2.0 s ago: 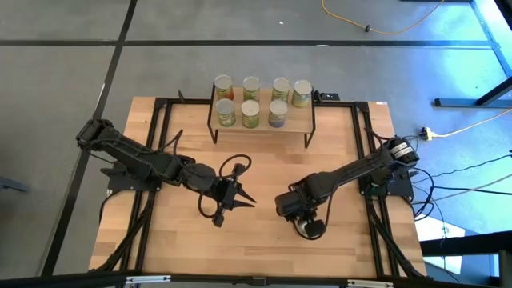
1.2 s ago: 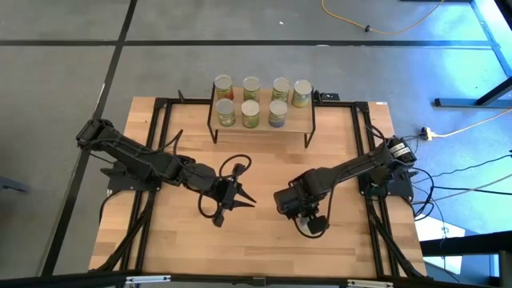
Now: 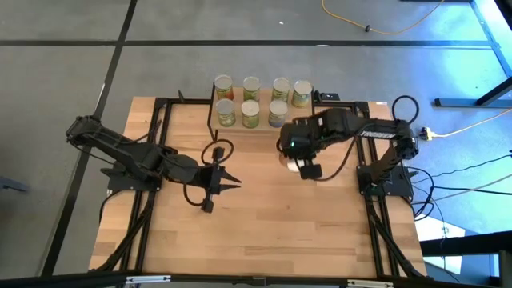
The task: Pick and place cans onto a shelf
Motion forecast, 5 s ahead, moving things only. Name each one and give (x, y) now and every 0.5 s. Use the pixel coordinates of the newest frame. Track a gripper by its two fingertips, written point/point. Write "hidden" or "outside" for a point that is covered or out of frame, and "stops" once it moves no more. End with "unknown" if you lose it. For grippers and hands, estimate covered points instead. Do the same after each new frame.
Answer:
can with red-orange label: (291, 161) (297, 135) (302, 121) (304, 122) (304, 122) (303, 120) (303, 120) (303, 120) (303, 118) stops
robot's left gripper: (241, 183)/(241, 186) (244, 173)/(244, 176) (246, 161)/(246, 164) (247, 157)/(247, 159) (247, 154)/(247, 156) (247, 154)/(247, 157) (247, 153)/(247, 156) (247, 153)/(247, 154) (247, 153)/(247, 153) (245, 150)/(245, 150) (218, 134)/(218, 134)
robot's right gripper: (296, 155)/(296, 155) (305, 127)/(305, 127) (309, 108)/(309, 108) (308, 111)/(308, 111) (308, 108)/(308, 108) (305, 105)/(306, 104) (309, 110)/(309, 110) (309, 128)/(309, 128) (308, 126)/(308, 126) (308, 121)/(308, 121) (313, 118)/(313, 118)

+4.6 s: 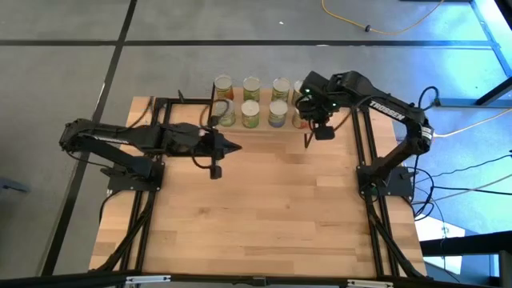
robot's left gripper: (242, 147)/(242, 147) (210, 133)/(210, 133) (174, 143)/(174, 143) (156, 143)/(156, 143) (159, 146)/(159, 146) (179, 152)/(179, 152) (192, 157)/(192, 157) (200, 160)/(200, 160) (200, 159)/(200, 159) (200, 154)/(200, 154) (203, 162)/(203, 162)
robot's right gripper: (310, 120)/(310, 120) (314, 116)/(314, 116) (324, 121)/(324, 121) (321, 132)/(321, 132) (324, 138)/(324, 138) (318, 145)/(318, 145) (322, 150)/(322, 150) (319, 153)/(319, 152) (317, 157)/(317, 157) (316, 161)/(316, 160) (315, 156)/(315, 155)

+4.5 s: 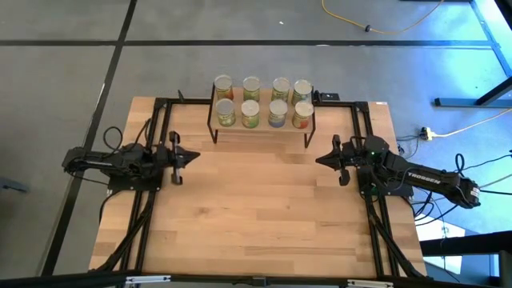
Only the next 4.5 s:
robot's left gripper: (200, 154)/(200, 154) (203, 162)/(203, 162) (203, 169)/(203, 169) stops

